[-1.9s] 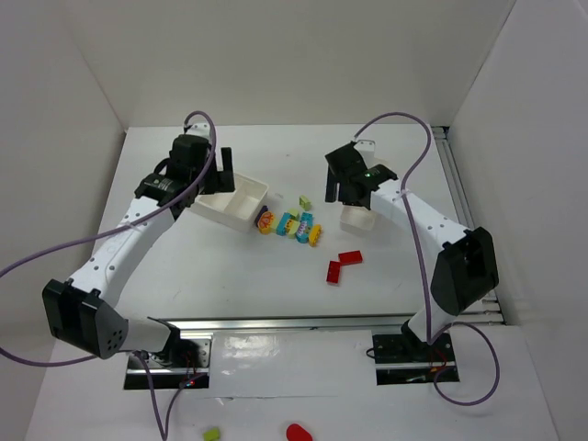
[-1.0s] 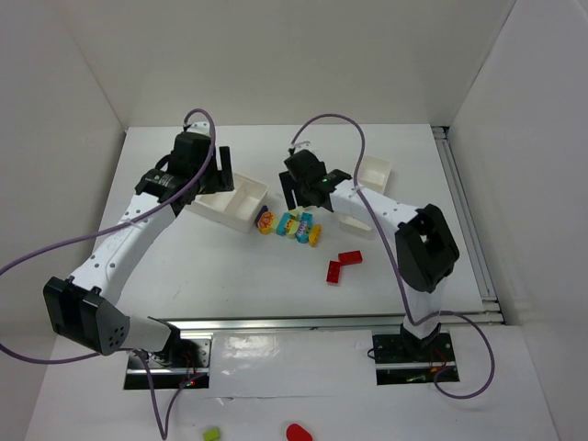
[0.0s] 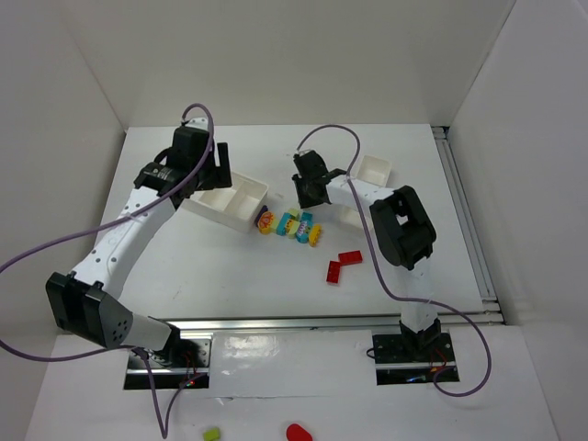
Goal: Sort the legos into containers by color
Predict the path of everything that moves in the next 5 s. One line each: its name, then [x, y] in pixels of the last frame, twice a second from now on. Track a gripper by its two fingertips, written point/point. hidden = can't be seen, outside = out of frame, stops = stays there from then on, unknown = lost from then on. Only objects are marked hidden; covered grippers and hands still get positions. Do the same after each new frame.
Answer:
red brick: [334, 272] [334, 272] [334, 272] [334, 272] [334, 272] [333, 271] [329, 264] hidden [369, 170] hidden [367, 174]
robot's left gripper: [197, 179]/[227, 176] [199, 178]/[229, 176] [209, 178]/[237, 176] [211, 179]/[240, 178] [212, 181]/[240, 179] [214, 182]/[243, 181] [210, 182]/[239, 181] [208, 182]/[238, 181] [207, 183]/[237, 182] [207, 185]/[237, 184] [212, 189]/[241, 188]
robot's right gripper: [303, 204]/[309, 203] [318, 176]/[325, 176] [350, 207]/[357, 207] [345, 210]/[370, 213] [341, 230]/[368, 236] [323, 276]/[351, 278] [320, 263]/[331, 263] [352, 180]/[362, 182] [364, 164]/[381, 168] [348, 205]/[375, 209] [338, 251]/[365, 263]

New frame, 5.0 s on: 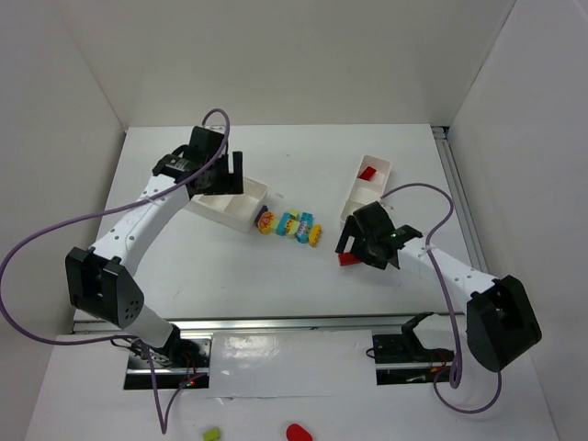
red brick: [350, 258] [347, 256] [344, 242] [361, 191] [374, 172] hidden [376, 175] stops
robot's left gripper: [211, 189]/[240, 188] [212, 190]/[241, 189] [211, 190]/[240, 189] [208, 187]/[238, 187] [212, 174]/[242, 173] [213, 175]/[244, 175] [213, 187]/[243, 187] [229, 204]/[254, 204] [251, 221]/[274, 222] [248, 210]/[272, 211] [255, 177]/[279, 178]
robot's right gripper: [339, 251]/[366, 261] [331, 250]/[354, 263] [339, 245]/[347, 249] [348, 189]/[358, 194] [375, 162]/[384, 166] [366, 170]/[381, 175] [299, 235]/[322, 231] [297, 228]/[320, 223] [304, 234]/[320, 232] [309, 232]/[328, 232] [300, 216]/[321, 220]

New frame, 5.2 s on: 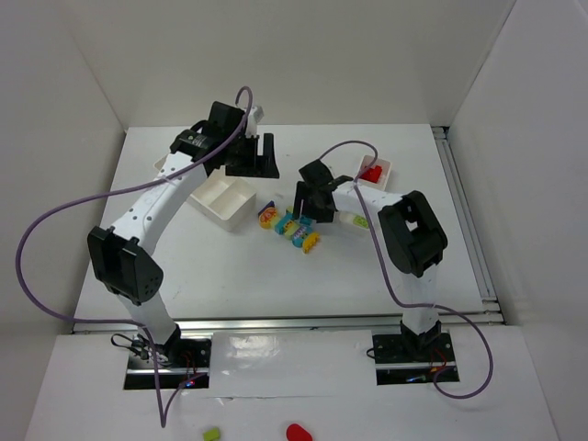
small lime green brick: [292, 212] hidden hidden [293, 215] hidden hidden hidden hidden hidden [366, 219] [366, 219]
teal, lime and yellow brick stack: [298, 233] [287, 252] [285, 257] [285, 257] [285, 257] [285, 257] [285, 257] [285, 257] [285, 257] [287, 257] [298, 257]
orange patterned rounded brick: [269, 218] [256, 240] [260, 236] [261, 235] [261, 235] [261, 235] [261, 235] [261, 235] [261, 235] [263, 235] [274, 235]
flat purple brick: [266, 209] [251, 231] [259, 226] [260, 225] [260, 225] [260, 225] hidden [260, 225] [260, 225] [260, 226] [270, 226]
robot's left gripper: [252, 174]/[277, 175] [249, 181]/[274, 181] [230, 227]/[255, 227] [229, 260]/[253, 258] [226, 257]/[251, 256] [231, 257]/[258, 256] [239, 246]/[266, 244] [237, 240]/[263, 239] [215, 222]/[243, 219] [209, 229]/[236, 224] [227, 231]/[253, 228]
robot's right gripper: [296, 218]/[317, 221] [289, 242]/[313, 240] [290, 231]/[315, 228] [284, 213]/[304, 206] [292, 210]/[298, 208] [358, 192]/[366, 193] [361, 214]/[369, 215] [329, 215]/[353, 214] [279, 255]/[304, 240] [277, 271]/[297, 255] [291, 273]/[307, 259]

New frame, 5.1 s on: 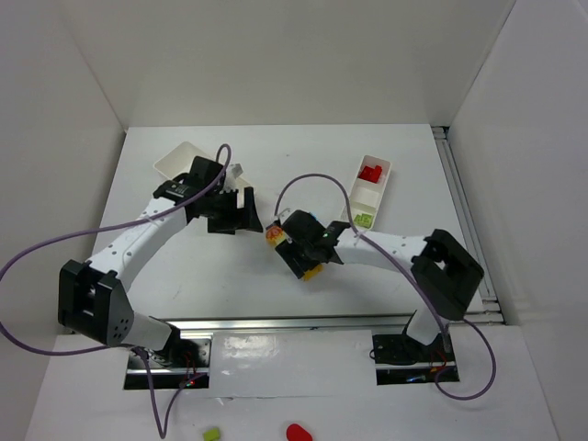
teal, lime and yellow brick stack: [300, 257] [306, 243] [299, 236] [298, 236] [296, 235] [296, 235] [296, 241] stops
orange patterned rounded brick: [277, 235] [292, 210] [291, 198] [291, 197] [291, 197] [290, 191] [288, 185] [287, 184] [286, 192] stops
flat purple brick: [272, 226] [291, 200] [293, 188] [293, 188] [292, 188] [292, 183] [290, 175] [291, 174] [291, 183] stops
robot's left gripper: [236, 232]/[261, 229] [266, 227]/[284, 219] [278, 224]/[292, 215] [287, 218]/[297, 211] [290, 210]/[294, 206] [289, 204]/[293, 201] [285, 198]/[290, 195] [284, 193]/[288, 190] [283, 206]/[285, 204] stops
robot's right gripper: [296, 270]/[312, 256] [299, 251]/[320, 243] [289, 241]/[310, 237] [288, 243]/[309, 238] [287, 243]/[308, 238] [281, 242]/[310, 235] [282, 235]/[311, 230] [293, 211]/[318, 208] [293, 190]/[312, 191] [290, 186]/[300, 189] [287, 187]/[298, 191]

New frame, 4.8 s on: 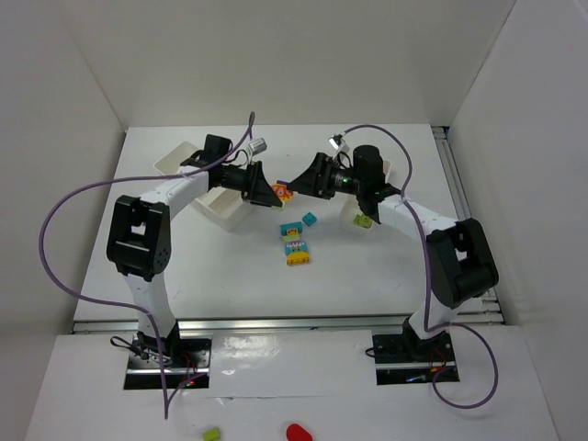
robot's left gripper: [281, 206]/[282, 205] [281, 206]/[282, 205] [281, 206]/[281, 205] [281, 211]/[282, 210] [276, 209]/[279, 207] [273, 203]/[277, 201] [273, 198]/[277, 197] [275, 205]/[279, 202] [270, 202]/[274, 199] stops
robot's right gripper: [287, 186]/[298, 190] [287, 185]/[293, 187] [289, 184]/[294, 186] [315, 173]/[321, 175] [333, 178]/[345, 183] [377, 138]/[397, 154] [388, 134]/[406, 150] [391, 128]/[405, 143] [397, 134]/[404, 140] [396, 139]/[401, 143] [395, 163]/[403, 169]

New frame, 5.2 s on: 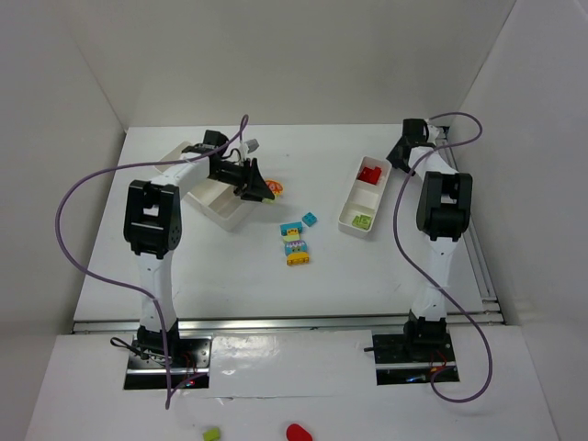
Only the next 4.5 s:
orange patterned rounded brick: [272, 189] [272, 187] [271, 187] [270, 184] [270, 177] [281, 179] [293, 184] [298, 187] stops
flat purple brick: hidden [396, 163] [401, 162] [399, 164] [372, 187] [367, 198] stops
robot's left gripper: [269, 201]/[273, 198] [269, 200]/[273, 196] [269, 200]/[273, 196] [265, 195]/[270, 192] [267, 190]/[273, 187] [275, 192]/[281, 189] [291, 197]/[293, 196] [296, 200]/[296, 199] stops
robot's right gripper: [394, 163]/[406, 171] [393, 157]/[407, 165] [397, 161]/[405, 166] [403, 147]/[413, 151] [370, 186]/[380, 188] [362, 191]/[381, 193] [329, 163]/[348, 164] [303, 186]/[314, 185] [317, 174]/[327, 177] [292, 187]/[297, 184]

